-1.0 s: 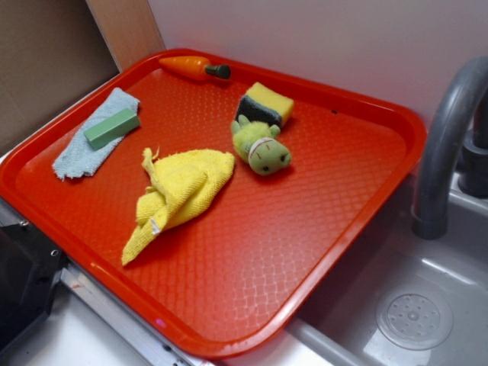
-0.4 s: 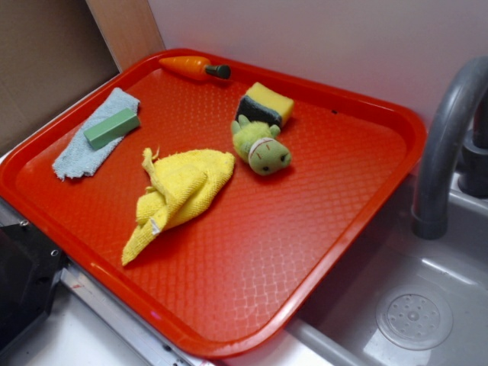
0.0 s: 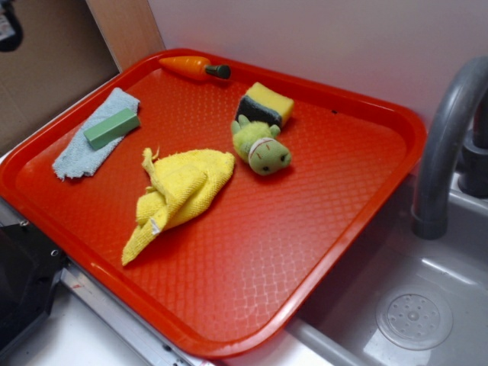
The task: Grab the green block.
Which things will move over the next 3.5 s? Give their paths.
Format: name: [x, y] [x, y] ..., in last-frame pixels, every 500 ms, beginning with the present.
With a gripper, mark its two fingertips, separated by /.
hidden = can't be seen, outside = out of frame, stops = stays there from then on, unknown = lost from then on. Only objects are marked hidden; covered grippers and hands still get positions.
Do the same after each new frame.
green block: [112, 128] [112, 128] [112, 128] [112, 128] [110, 127] [105, 123] [89, 75] [73, 27]
robot's right gripper: [9, 16]/[23, 32] [42, 49]/[63, 62] [61, 72]/[84, 88] [86, 104]/[107, 124] [99, 122]/[117, 141] [98, 125]/[112, 140] [74, 68]/[94, 82] [60, 19]/[83, 29]

